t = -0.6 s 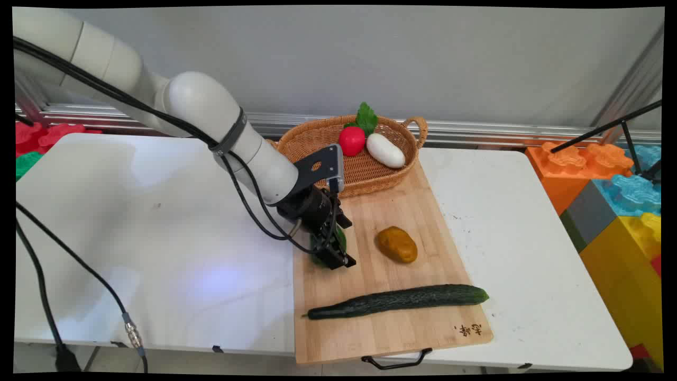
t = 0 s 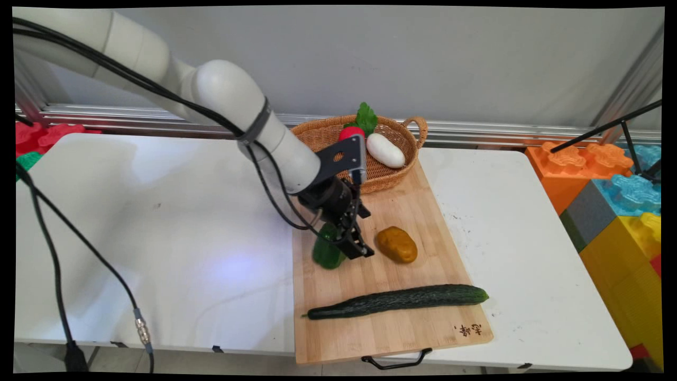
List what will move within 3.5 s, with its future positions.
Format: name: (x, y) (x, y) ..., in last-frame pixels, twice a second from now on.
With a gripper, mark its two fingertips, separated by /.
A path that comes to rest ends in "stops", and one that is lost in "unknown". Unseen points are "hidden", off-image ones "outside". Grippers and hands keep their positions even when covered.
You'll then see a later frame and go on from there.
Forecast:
yellow-brown potato: (397, 244) (397, 244) (398, 244) (408, 234) (421, 207) (401, 145) (369, 125) (355, 132)
black robot gripper: (370, 254)/(367, 214) (380, 258)/(381, 219) (389, 261)/(396, 223) (404, 249)/(405, 225) (417, 223)/(417, 199) (397, 162)/(398, 138) (367, 141)/(368, 118) (355, 147)/(355, 125)

